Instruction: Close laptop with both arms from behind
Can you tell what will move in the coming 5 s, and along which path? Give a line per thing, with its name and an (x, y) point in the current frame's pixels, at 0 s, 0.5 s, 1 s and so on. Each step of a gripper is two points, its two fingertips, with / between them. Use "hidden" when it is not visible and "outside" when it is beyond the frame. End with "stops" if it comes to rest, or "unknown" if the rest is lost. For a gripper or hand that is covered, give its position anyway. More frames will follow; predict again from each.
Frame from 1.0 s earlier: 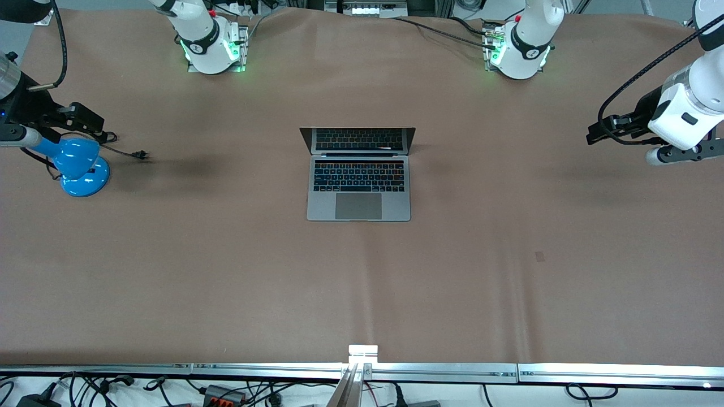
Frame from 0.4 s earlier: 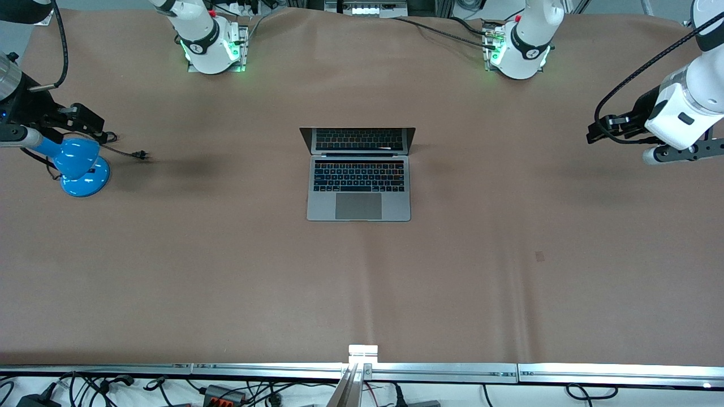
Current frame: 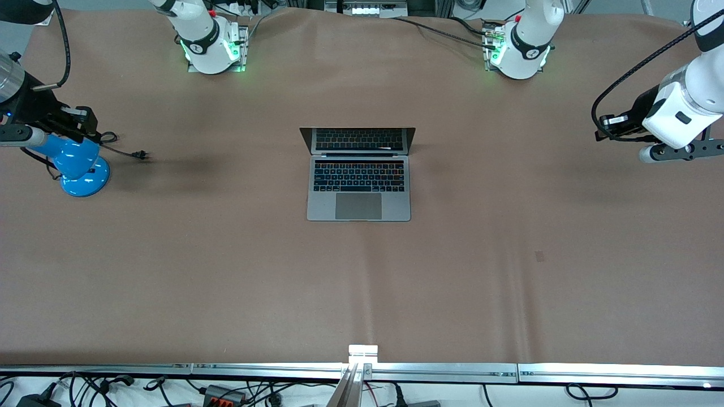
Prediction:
robot's left gripper: (596, 137)/(609, 136) (601, 134)/(601, 134) (544, 131)/(544, 131) (457, 128)/(457, 128) (422, 110)/(422, 110) (404, 122)/(404, 123) (395, 141)/(395, 141) (395, 162)/(395, 162) (396, 179)/(396, 179) (394, 183)/(394, 183) (429, 179)/(429, 179)
robot's right gripper: (82, 140)/(99, 139) (106, 132)/(107, 132) (185, 120)/(186, 120) (265, 101)/(266, 101) (310, 110)/(310, 110) (317, 124)/(317, 124) (320, 145)/(321, 145) (316, 176)/(316, 176) (319, 200)/(319, 200) (318, 203)/(318, 203) (310, 212)/(310, 212)

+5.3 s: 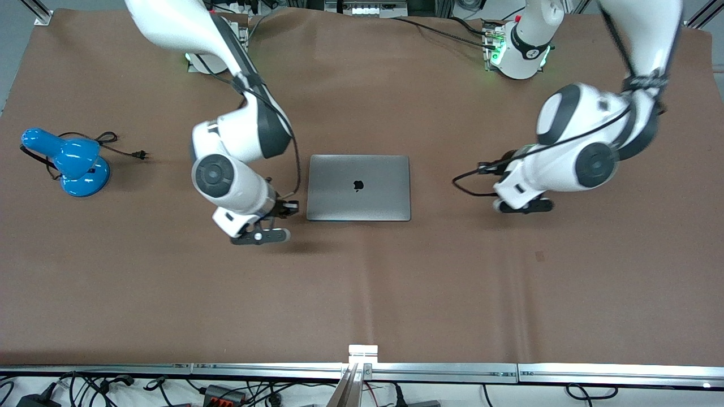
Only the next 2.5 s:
robot's left gripper: (486, 169)/(487, 169) (607, 156)/(627, 156) (594, 145)/(637, 144) (599, 149)/(643, 143) stops
robot's right gripper: (282, 215)/(282, 215) (214, 204)/(216, 204) (167, 209)/(192, 210) (83, 207)/(124, 211) (49, 201)/(92, 203) (57, 176)/(100, 177)

